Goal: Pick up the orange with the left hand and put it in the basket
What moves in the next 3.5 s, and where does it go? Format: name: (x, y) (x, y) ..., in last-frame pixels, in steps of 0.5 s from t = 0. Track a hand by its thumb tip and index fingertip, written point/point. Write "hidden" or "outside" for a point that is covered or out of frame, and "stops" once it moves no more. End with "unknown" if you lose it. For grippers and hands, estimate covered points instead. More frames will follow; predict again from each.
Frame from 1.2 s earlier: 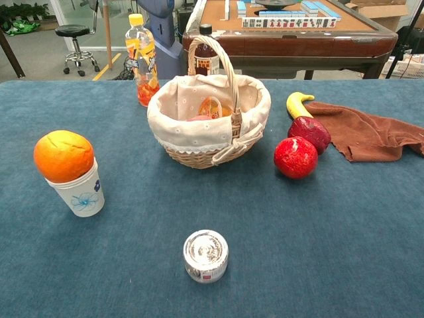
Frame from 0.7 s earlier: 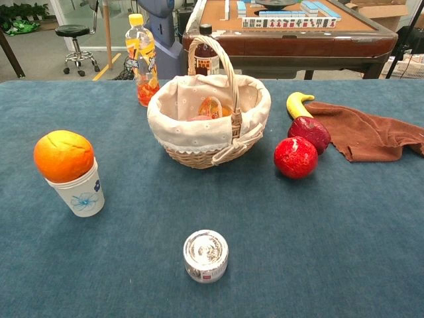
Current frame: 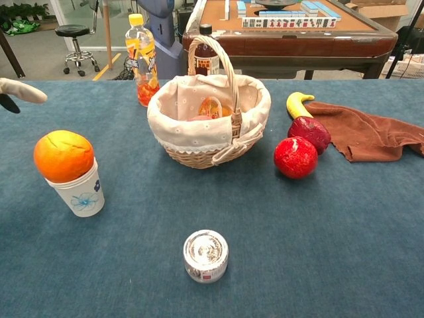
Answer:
orange: (64, 157) (64, 157) (65, 147) (78, 98) (117, 76) (160, 86) (170, 83) (190, 107)
left robot hand: (0, 175)/(46, 99) (33, 178)/(83, 118) (53, 167)/(90, 121) (70, 116)/(93, 70) (112, 94)/(128, 47) (157, 103)/(172, 58) (169, 99)/(183, 51) (158, 95)/(175, 28)

